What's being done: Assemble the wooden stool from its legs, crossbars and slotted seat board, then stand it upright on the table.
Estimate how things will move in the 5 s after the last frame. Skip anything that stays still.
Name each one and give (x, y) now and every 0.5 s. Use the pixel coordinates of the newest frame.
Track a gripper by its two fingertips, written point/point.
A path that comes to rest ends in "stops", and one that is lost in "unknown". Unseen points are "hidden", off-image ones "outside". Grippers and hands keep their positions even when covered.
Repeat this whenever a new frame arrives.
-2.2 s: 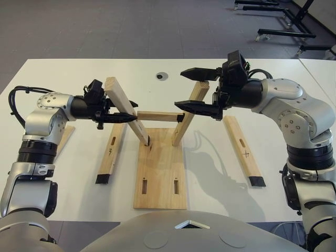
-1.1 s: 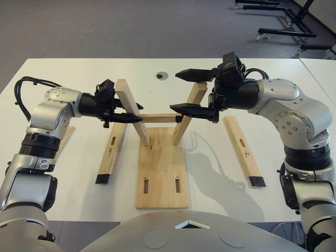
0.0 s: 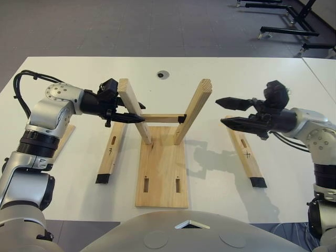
slotted wooden seat board: (162, 166) (162, 165) (163, 166) (164, 166) (153, 166) (155, 166) (156, 167) (159, 168) stops
left gripper: (146, 108)/(145, 120) (144, 107)/(144, 119) (141, 117)/(143, 131) (138, 128)/(143, 143) (133, 108)/(144, 128) (112, 75)/(125, 90) (104, 6)/(131, 8) (125, 26)/(148, 36) (90, 33)/(116, 41) (52, 135)/(71, 141) (58, 146)/(72, 150)
right gripper: (220, 120)/(215, 101) (201, 125)/(199, 107) (198, 127)/(196, 107) (195, 128)/(194, 108) (207, 125)/(204, 102) (229, 75)/(225, 51) (202, 41)/(204, 12) (177, 86)/(183, 50) (233, 23)/(237, 5) (248, 41)/(259, 28) (238, 48)/(246, 32)

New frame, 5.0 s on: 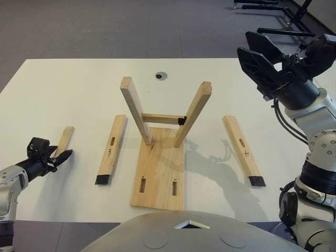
short wooden crossbar with black tip: (62, 145) (81, 113) (151, 35) (170, 17) (177, 11) (209, 33) (252, 82) (253, 103) (253, 124) (252, 127) (251, 125)
left gripper: (58, 146)/(72, 150) (74, 117)/(84, 120) (144, 31)/(153, 46) (162, 12)/(172, 29) (157, 5)/(171, 27) (97, 2)/(123, 22) (15, 13)/(50, 23) (16, 34)/(47, 39) (17, 55)/(43, 55) (24, 55)/(49, 55) (31, 51)/(55, 52)
right gripper: (238, 48)/(246, 32) (240, 37)/(247, 21) (188, 7)/(199, 4) (182, 0)/(194, 0) (195, 0)/(207, 0) (222, 24)/(232, 24) (250, 69)/(257, 68) (249, 90)/(256, 90) (248, 112)/(255, 111) (247, 114)/(254, 113) (246, 112)/(252, 111)

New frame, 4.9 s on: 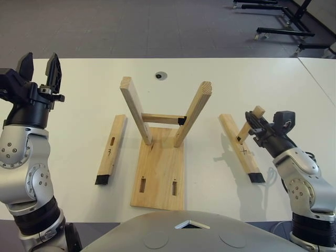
short wooden crossbar with black tip: (250, 125) (253, 125) (259, 130) (262, 133) (258, 131) (253, 127) (253, 127) (252, 127) (247, 73) (228, 18) (191, 13)
wooden stool leg marked 4: (242, 148) (243, 146) (249, 150) (250, 154) stops
left gripper: (31, 52)/(55, 52) (32, 49)/(56, 51) (32, 48)/(56, 50) (31, 45)/(56, 47) (30, 41)/(55, 44) (30, 38)/(55, 41) (31, 44)/(56, 46) (33, 49)/(58, 50) (46, 30)/(67, 30) (66, 10)/(83, 8) (91, 6)/(107, 4)
right gripper: (245, 112)/(252, 111) (247, 113)/(254, 111) (254, 118)/(261, 116) (246, 138)/(258, 139) (244, 123)/(259, 123) (244, 97)/(263, 96) (250, 104)/(269, 100) (248, 124)/(260, 120) (241, 71)/(253, 68) (222, 15)/(236, 10) (188, 18)/(201, 8)

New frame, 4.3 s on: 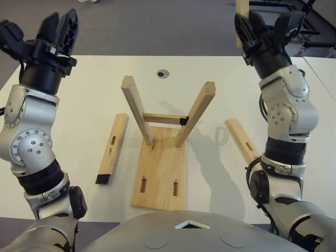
short wooden crossbar with black tip: (243, 20) (206, 15) (169, 9) (149, 5) (154, 3) (157, 1) (147, 2) (143, 4) (139, 17) (154, 36) (173, 30)
left gripper: (57, 12)/(74, 9) (81, 7)/(98, 5) (105, 3)/(121, 2) (124, 0)/(140, 3) (134, 0)/(151, 12) (142, 0)/(160, 16) (142, 0)/(157, 4) (145, 7)/(155, 11) (150, 40)/(155, 47) (159, 71)/(163, 78) (154, 65)/(158, 74)
right gripper: (236, 14)/(250, 11) (202, 17)/(215, 9) (167, 20)/(180, 7) (149, 18)/(161, 5) (156, 8)/(166, 2) (157, 0)/(168, 0) (144, 0)/(156, 0) (144, 0)/(160, 0) (150, 7)/(167, 2) (136, 36)/(143, 9) (160, 28)/(167, 7)

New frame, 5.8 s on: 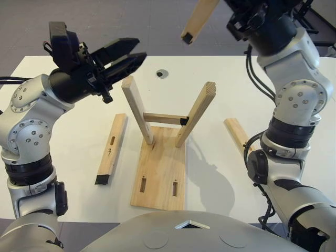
short wooden crossbar with black tip: (204, 11) (235, 65) (267, 120) (264, 125) (264, 118) (260, 131) (245, 120) (240, 117) (245, 122) (240, 120) (232, 116)
wooden stool leg marked 4: (250, 153) (250, 153) (250, 153) (250, 155) (250, 156) (248, 155) (239, 149) (234, 146) (233, 145) (230, 142) (224, 137)
left gripper: (139, 40)/(146, 54) (89, 28)/(102, 36) (39, 16)/(57, 19) (38, 15)/(57, 17) (45, 16)/(63, 19) (41, 15)/(59, 18) (49, 13)/(67, 17) (52, 11)/(70, 16) (51, 11)/(70, 16) (60, 12)/(78, 17) (66, 9)/(83, 15)
right gripper: (213, 0)/(226, 0) (238, 52)/(247, 52) (262, 104)/(269, 104) (261, 110)/(267, 109) (261, 102)/(268, 101) (257, 115)/(263, 114) (241, 105)/(247, 103) (235, 102)/(242, 101) (240, 107)/(247, 106) (237, 105)/(243, 104) (229, 102)/(235, 100)

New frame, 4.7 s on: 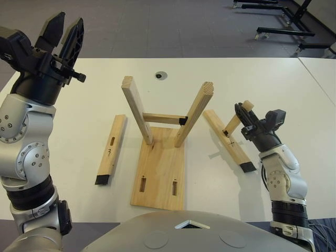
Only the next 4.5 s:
short wooden crossbar with black tip: (238, 119) (227, 114) stops
wooden stool leg marked 4: (229, 140) (220, 134) stops
left gripper: (64, 12)/(82, 18) (67, 7)/(84, 13) (68, 6)/(85, 12) (67, 5)/(84, 10) (63, 1)/(80, 5) (56, 0)/(75, 0) (56, 0)/(75, 0) (58, 0)/(77, 4) (61, 6)/(79, 11) (53, 16)/(71, 21)
right gripper: (235, 104)/(241, 103) (224, 100)/(230, 98) (222, 100)/(228, 99) (220, 105)/(228, 103) (219, 102)/(236, 100) (225, 75)/(251, 69) (224, 45)/(251, 37) (216, 66)/(243, 59) (243, 45)/(270, 43) (250, 63)/(272, 58)

